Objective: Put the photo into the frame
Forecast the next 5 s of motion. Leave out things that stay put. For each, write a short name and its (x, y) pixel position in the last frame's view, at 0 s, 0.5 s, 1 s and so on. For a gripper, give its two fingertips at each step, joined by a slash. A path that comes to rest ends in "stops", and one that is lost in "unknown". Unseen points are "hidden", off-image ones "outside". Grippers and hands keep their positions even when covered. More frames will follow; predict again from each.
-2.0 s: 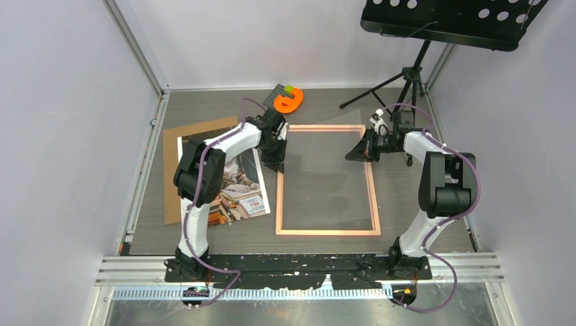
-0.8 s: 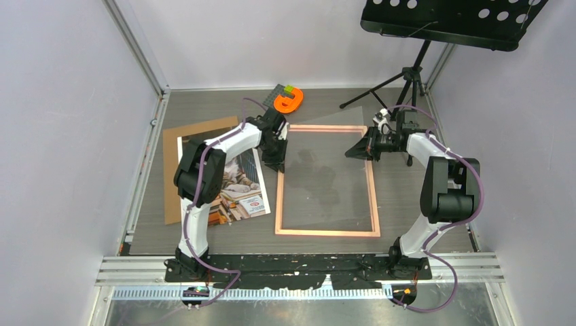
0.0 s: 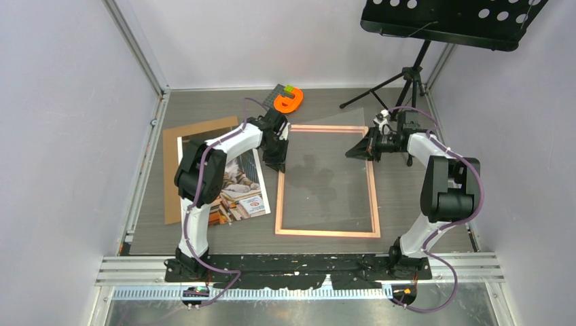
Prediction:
robot's left gripper: (282, 171)/(285, 171) (282, 171)/(285, 171) (282, 171)/(285, 171) (282, 170)/(286, 171) (281, 169)/(290, 170) (278, 167)/(291, 170) (273, 160)/(287, 163) (276, 164)/(281, 165) (279, 166)/(283, 167) stops

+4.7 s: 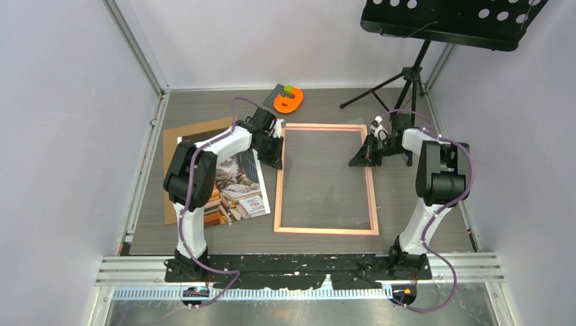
robot's right gripper: (349, 164)/(350, 164) (347, 163)/(348, 164) (347, 161)/(347, 162) (346, 159)/(346, 159) (345, 158)/(345, 159) (345, 158)/(345, 159) (345, 156)/(345, 156) stops

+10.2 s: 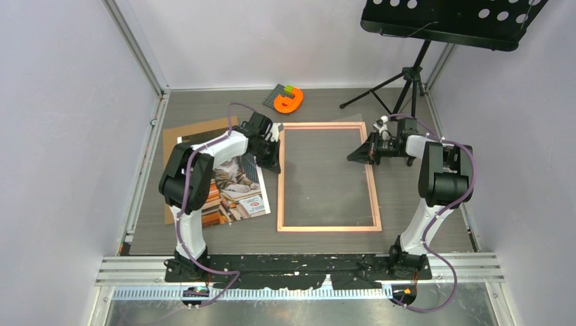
robot's left gripper: (280, 172)/(281, 172) (280, 172)/(281, 172) (279, 172)/(280, 172) (281, 171)/(282, 171) (279, 173)/(288, 174) (290, 160)/(303, 163) (326, 165)/(339, 170) (339, 172)/(352, 177) (341, 175)/(353, 179) stops
robot's right gripper: (347, 158)/(347, 158) (346, 159)/(346, 159) (346, 161)/(346, 161) (348, 162)/(348, 162) (347, 163)/(347, 164) (347, 164)/(347, 164) (347, 164)/(347, 164) (347, 164)/(347, 165) (347, 164)/(348, 165) (348, 164)/(352, 165) (351, 163)/(358, 165)

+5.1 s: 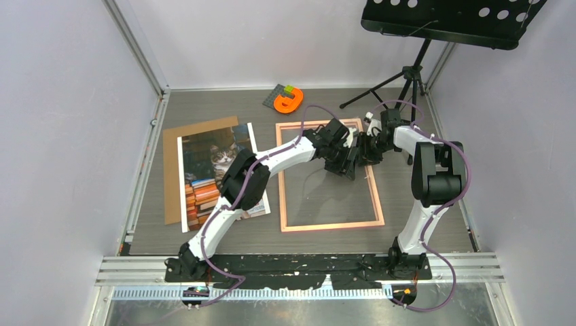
robot's left gripper: (343, 176)/(355, 179) (343, 176)/(354, 179) (339, 175)/(351, 179) (286, 151)/(303, 155) (266, 169)/(277, 171) (269, 172)/(276, 173) (273, 173)/(278, 174) stops
robot's right gripper: (351, 163)/(359, 165) (350, 163)/(358, 164) (352, 163)/(354, 163) (347, 161)/(347, 161) (344, 158)/(345, 158) (343, 156)/(344, 156) (344, 152)/(345, 152) (344, 150)/(345, 151) (344, 149)/(344, 149) stops

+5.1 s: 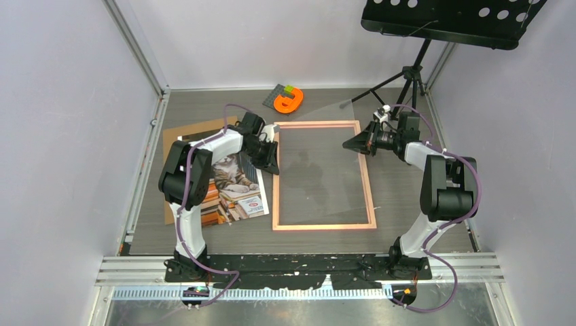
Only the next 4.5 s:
robot's right gripper: (343, 145)/(343, 145) (343, 146)/(343, 147) (343, 148)/(343, 148) (343, 146)/(343, 146) (342, 147)/(342, 147) (343, 149)/(343, 150) (344, 151)/(344, 152) (342, 154)/(343, 154) (343, 155)/(343, 156) (344, 159)/(344, 159)

